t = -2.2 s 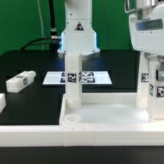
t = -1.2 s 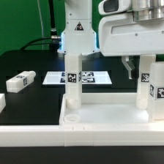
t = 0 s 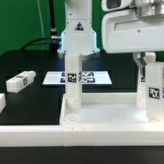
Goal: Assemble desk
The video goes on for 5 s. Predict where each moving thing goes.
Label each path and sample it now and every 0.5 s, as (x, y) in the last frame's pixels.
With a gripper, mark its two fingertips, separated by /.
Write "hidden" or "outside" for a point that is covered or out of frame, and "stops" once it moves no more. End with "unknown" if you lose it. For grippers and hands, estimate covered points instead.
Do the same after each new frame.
white desk leg: (156, 93) (158, 93) (160, 93) (160, 94) (160, 94) (158, 94) (157, 95) (157, 95) (158, 95) (159, 95) (159, 94)
gripper: (150, 76)/outside (161, 75)/outside (159, 73)/outside (152, 79)/outside (151, 82)/outside (153, 83)/outside (151, 81)/(160, 84) (149, 79)/outside (146, 78)/outside (153, 79)/outside (157, 78)/outside

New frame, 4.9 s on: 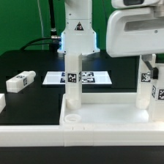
white desk leg: (160, 94) (158, 95) (158, 95) (159, 95) (158, 94) (157, 93) (152, 93) stops
white desk leg: (73, 78) (73, 78) (73, 78) (74, 77) (75, 70) (77, 62) (71, 75) stops
white desk leg: (146, 77) (146, 77) (146, 77) (147, 76) (148, 75) (149, 73) (143, 77) stops
white desk top: (114, 112) (114, 112) (114, 112) (114, 111) (112, 107) (111, 104) (110, 110) stops
gripper: (158, 78)/outside (152, 78)/outside (154, 77)/(163, 81) (157, 76)/(163, 81) (158, 76)/(160, 81) (161, 75)/(160, 80) (163, 72)/(162, 81) (159, 40)/outside (157, 41)/outside (103, 17)/(116, 8) (85, 28)/(109, 19)

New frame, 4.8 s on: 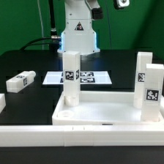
gripper: (99, 19)/(119, 9) (47, 43)/(73, 38) (35, 49)/(63, 44) (7, 56)/(31, 54) (3, 64)/(25, 63) outside/(19, 71) outside/(19, 80) (5, 80)/(18, 81) (11, 81)/(12, 81) (12, 79)/(12, 79) (10, 82)/(23, 82)

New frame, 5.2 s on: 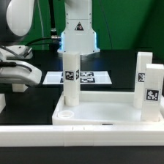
white desk leg: (24, 81) (24, 81) (25, 81) (25, 81) (19, 54) (12, 64) (11, 52) (18, 40) (34, 38) (49, 57) (60, 73)
gripper: (9, 83)/(27, 84) (9, 83)/(29, 84) (15, 83)/(23, 84) (14, 83)/(23, 84) (6, 56)/(15, 55) outside/(10, 59) outside (1, 13)/(17, 12) (13, 6)/(30, 5) (39, 28)/(56, 28) (58, 50)/(75, 51)

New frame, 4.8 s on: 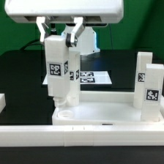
white desk leg: (58, 70) (63, 78) (65, 81) (65, 84) (65, 87) (65, 87) stops
gripper: (47, 42)/(64, 43) (60, 55)/(76, 56) (53, 54)/(69, 55) (59, 58)/(75, 60) (59, 65)/(75, 66) (57, 66)/(73, 68) (47, 65)/(83, 69) (47, 64)/(83, 68) (50, 58)/(87, 59) (43, 58)/(79, 60) (43, 68)/(79, 72)

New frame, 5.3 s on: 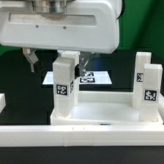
white desk leg: (150, 93) (150, 93) (157, 93) (159, 93) stops
white desk leg: (64, 88) (59, 88) (64, 88) (70, 88) (73, 88) (74, 88) (74, 88) (75, 88) (75, 88) (70, 88) (68, 88)
white desk leg: (70, 75) (70, 75) (73, 76) (73, 77) stops
white desk leg: (142, 77) (141, 77) (145, 76) stops
white desk top: (108, 110) (108, 110) (113, 110) (114, 111) stops
gripper: (41, 72)/(76, 75) (50, 73)/(65, 75) (56, 72)/(64, 76) (69, 72)/(68, 75) (79, 72)/(75, 75) (69, 66)/(78, 74) (61, 66)/(87, 74) (64, 69)/(92, 74) (70, 70)/(82, 73) (64, 70)/(65, 72) (63, 70)/(61, 74)

